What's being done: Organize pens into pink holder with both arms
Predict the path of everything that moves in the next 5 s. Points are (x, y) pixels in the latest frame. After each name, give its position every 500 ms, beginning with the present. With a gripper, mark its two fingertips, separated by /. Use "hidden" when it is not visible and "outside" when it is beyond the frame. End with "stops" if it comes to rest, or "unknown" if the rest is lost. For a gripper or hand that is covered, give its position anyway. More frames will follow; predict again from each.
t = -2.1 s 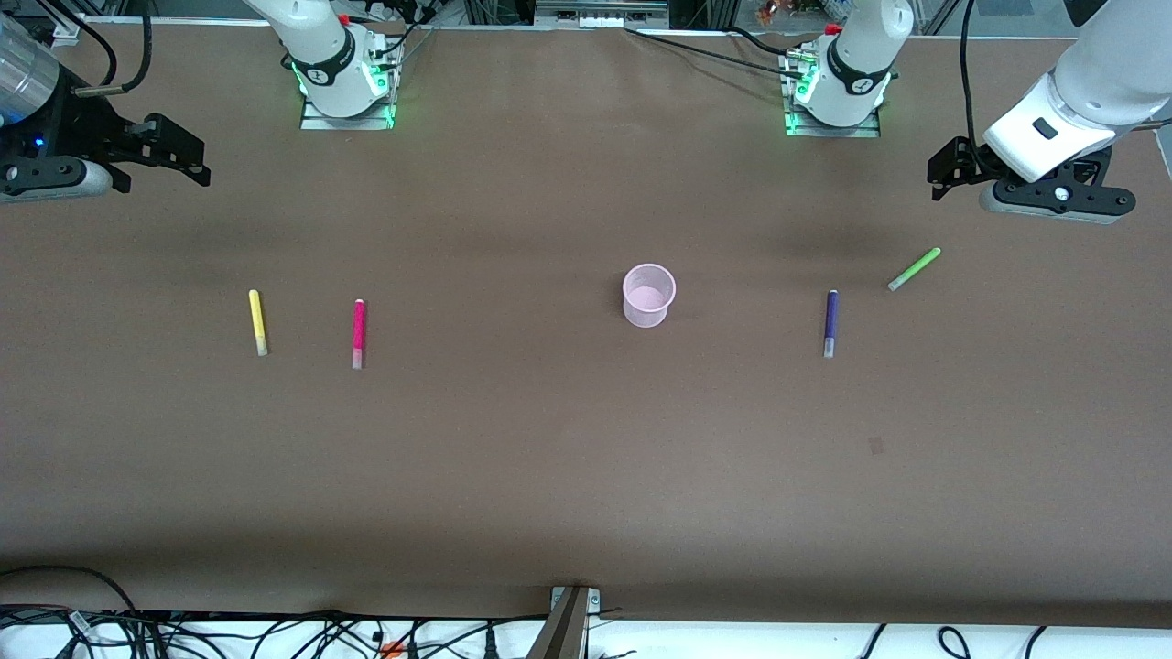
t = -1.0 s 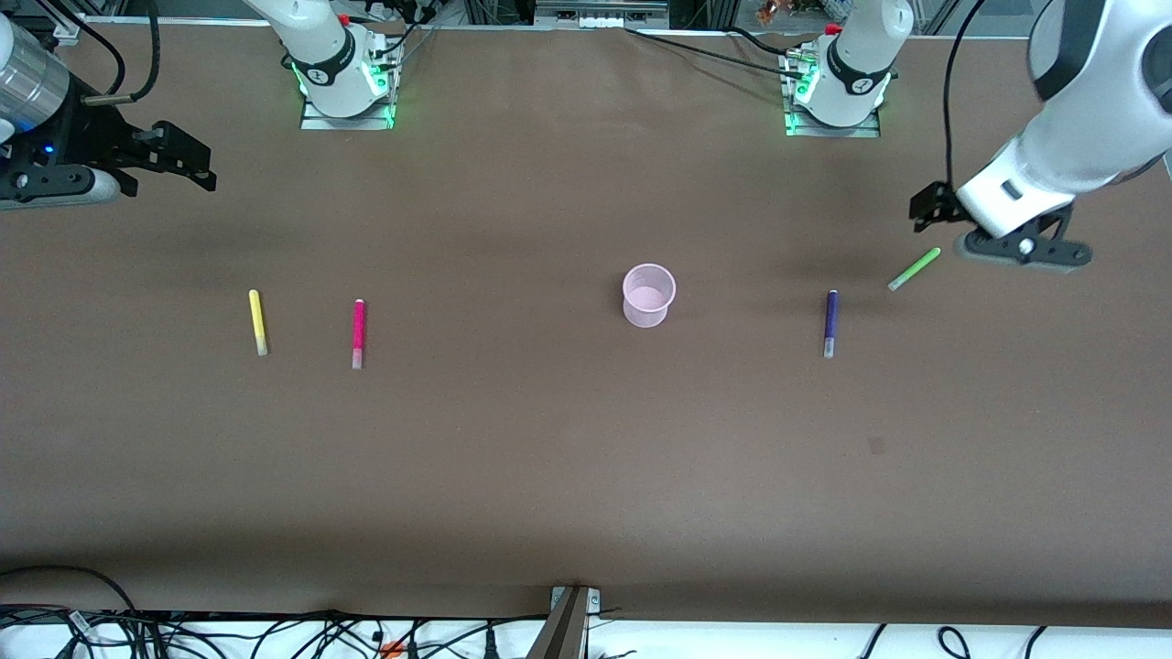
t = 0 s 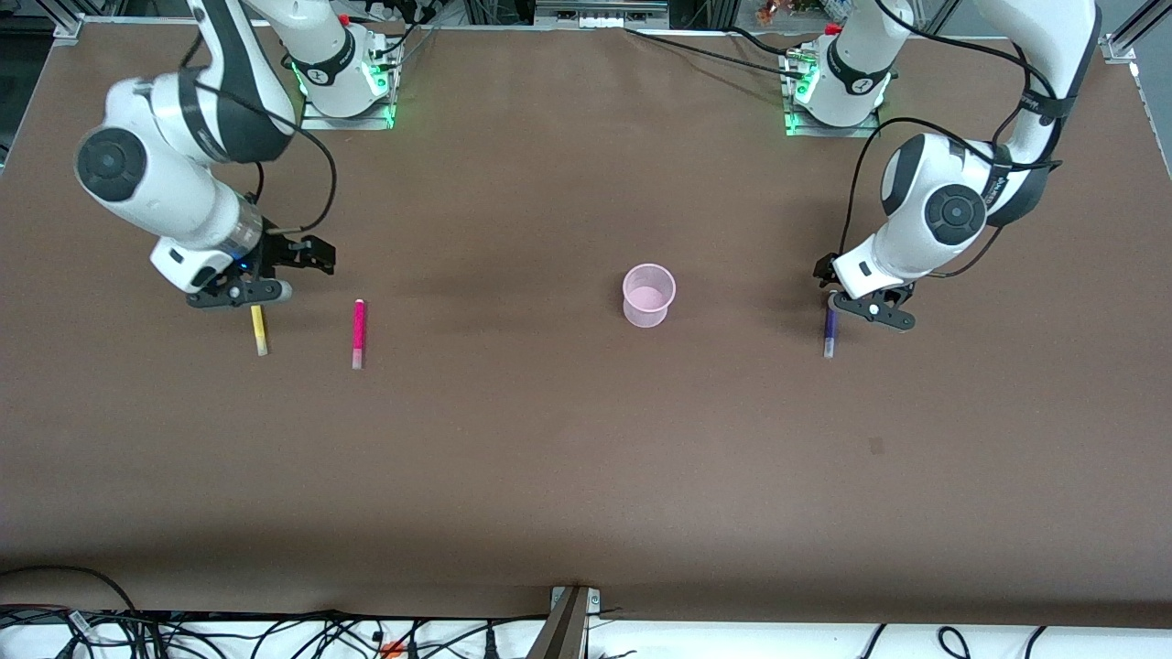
pink pen: (359, 333) (359, 333) (359, 333) (359, 333) (359, 333) (361, 335) (360, 335) (347, 331) (326, 331) (288, 315) (268, 311)
purple pen: (830, 324) (830, 324) (830, 324) (828, 323) (813, 310) (791, 296) (740, 284) (710, 295) (688, 318) (647, 297) (637, 261)
robot's left gripper: (825, 283)/(872, 298) (831, 294)/(866, 308) (836, 301)/(851, 308) (835, 306)/(844, 310) (820, 281)/(829, 285) (786, 261)/(796, 262) (727, 254)/(733, 251) (701, 272)/(704, 265) (684, 305)/(685, 295) (643, 294)/(645, 284) (627, 248)/(629, 239)
robot's right gripper: (275, 276)/(328, 271) (318, 299)/(364, 295) (338, 303)/(378, 298) (346, 310)/(382, 306) (347, 312)/(377, 309) (356, 312)/(365, 311) (355, 312)/(364, 311) (342, 304)/(351, 304) (320, 301)/(331, 301) (282, 277)/(294, 277) (263, 274)/(275, 274)

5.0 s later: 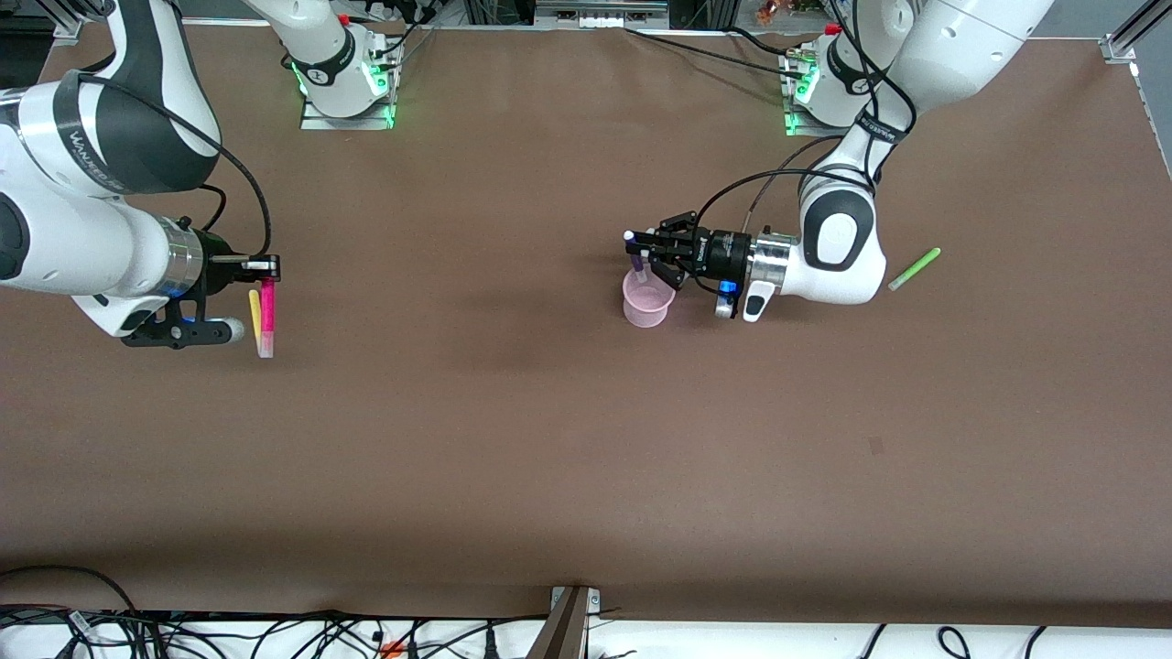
pink pen: (267, 311) (284, 309) (301, 307) (369, 303) (482, 299) (601, 286) (658, 274) (662, 268) (666, 275) (656, 290) (653, 294)
purple pen: (637, 260) (640, 275) (643, 291) stops
robot's left gripper: (627, 247)/(630, 239) (636, 253)/(639, 240) (659, 268)/(682, 236) (731, 294)/(777, 279) (796, 312)/(847, 312) (842, 314)/(901, 324) (857, 298)/(919, 313) (930, 276)/(1005, 285) (968, 248)/(1048, 256) (968, 228)/(1044, 234) (971, 226)/(1045, 232)
robot's right gripper: (263, 274)/(275, 274) (279, 272)/(291, 272) (292, 269)/(305, 270) (370, 258)/(380, 260) (493, 267)/(500, 274) (638, 265)/(642, 275) (689, 240)/(692, 250) (684, 244)/(686, 254) (687, 256)/(689, 266) (673, 260)/(682, 296) (619, 291)/(640, 330)

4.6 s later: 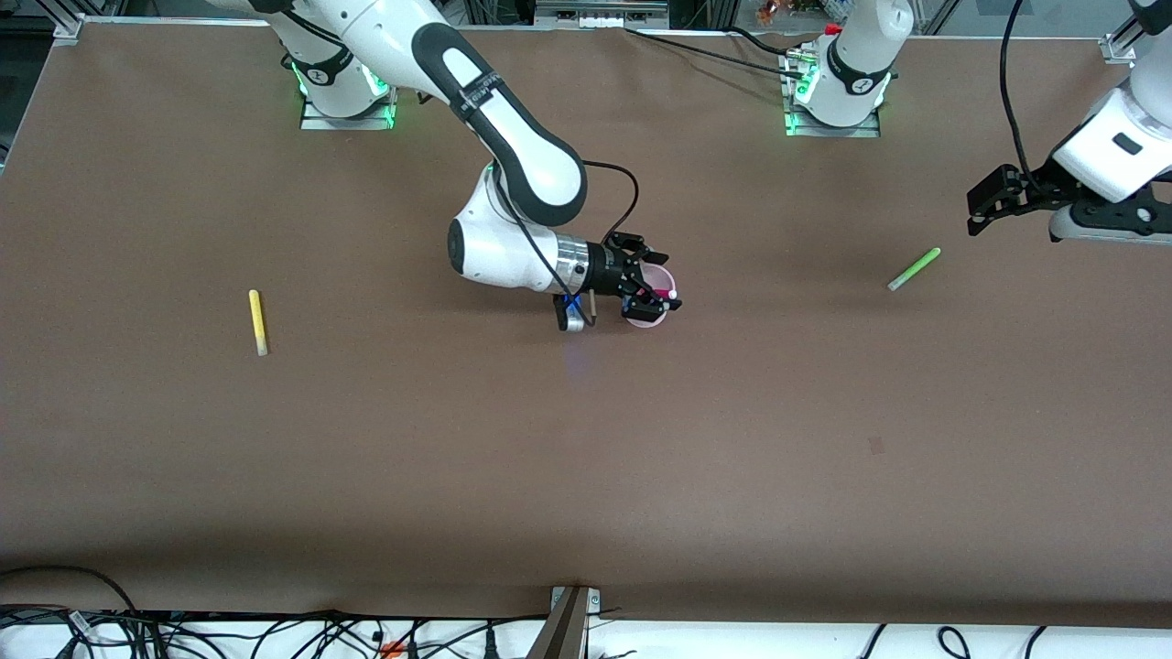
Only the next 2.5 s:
robot's left gripper: (972, 228)/(1047, 234) (967, 225)/(1041, 232) (964, 225)/(1038, 232) (960, 219)/(1032, 227) (955, 215)/(1027, 223) (942, 214)/(1014, 222)
robot's right gripper: (667, 262)/(679, 302) (609, 290)/(633, 327) (461, 257)/(504, 284) (230, 200)/(286, 204) (142, 191)/(217, 190) (135, 196)/(212, 194)

